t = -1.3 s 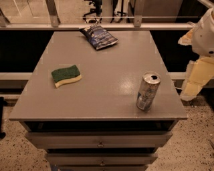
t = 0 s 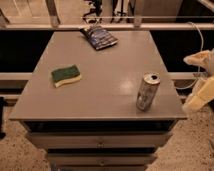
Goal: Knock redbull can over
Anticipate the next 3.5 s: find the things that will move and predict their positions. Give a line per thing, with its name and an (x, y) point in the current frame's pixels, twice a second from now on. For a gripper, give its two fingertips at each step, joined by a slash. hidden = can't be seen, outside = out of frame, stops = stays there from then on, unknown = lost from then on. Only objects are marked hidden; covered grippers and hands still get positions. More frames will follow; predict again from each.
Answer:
silver Red Bull can: (148, 91) (148, 91) (148, 91) (148, 91) (145, 89) (134, 85) (109, 77) (89, 73)
robot gripper: (185, 60)/(185, 110) (168, 62)/(166, 112) (161, 60)/(156, 110) (158, 62)/(151, 108) (151, 61)/(143, 104) (141, 55)/(133, 97) (128, 43)/(121, 84) (124, 37)/(119, 77)

